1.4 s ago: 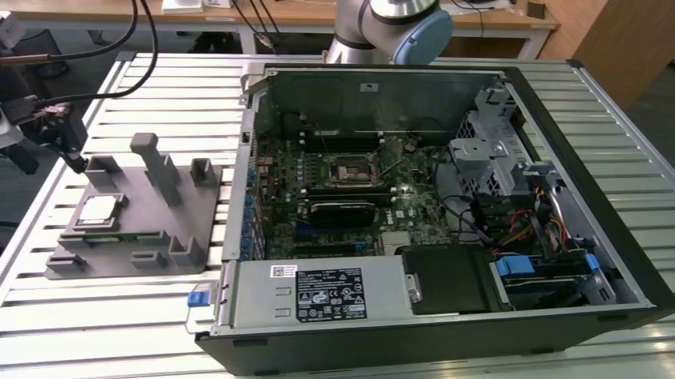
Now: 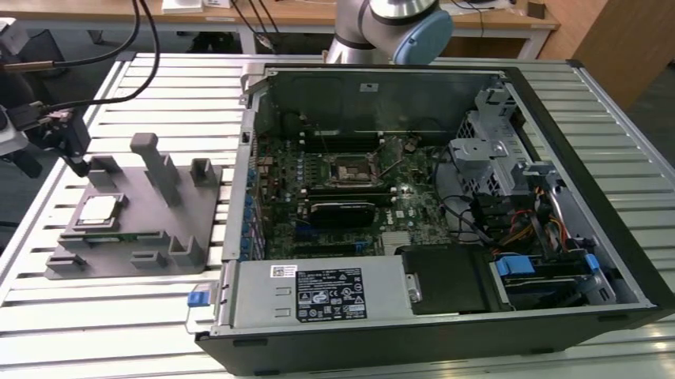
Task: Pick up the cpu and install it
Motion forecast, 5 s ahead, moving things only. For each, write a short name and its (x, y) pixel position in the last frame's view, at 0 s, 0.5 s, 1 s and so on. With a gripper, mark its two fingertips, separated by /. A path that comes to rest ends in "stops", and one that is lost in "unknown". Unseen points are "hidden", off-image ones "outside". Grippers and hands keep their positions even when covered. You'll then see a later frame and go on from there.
gripper: (87, 180)/(46, 182) (90, 183)/(49, 185) (91, 184)/(51, 186) (94, 186)/(54, 188) (98, 191)/(58, 194) (102, 196)/(63, 199) (106, 200)/(67, 202) (108, 203)/(70, 205) (109, 204)/(71, 206) (111, 206)/(73, 208) (113, 208)/(75, 211)

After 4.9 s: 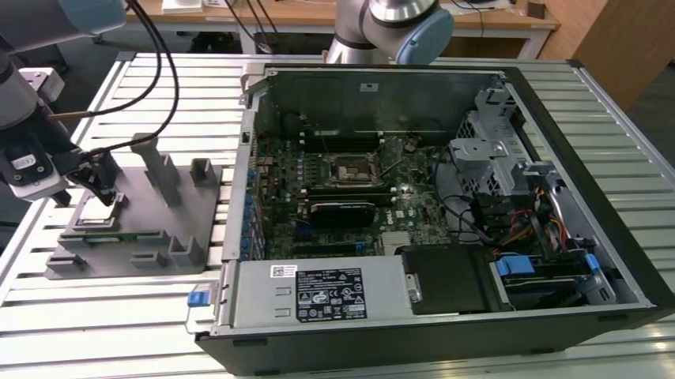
gripper: (113, 208)/(75, 210) (114, 210)/(77, 212) (116, 211)/(79, 214) (117, 212)/(80, 215) (118, 213)/(81, 215) (120, 215)/(83, 217) (121, 214)/(85, 217) stops

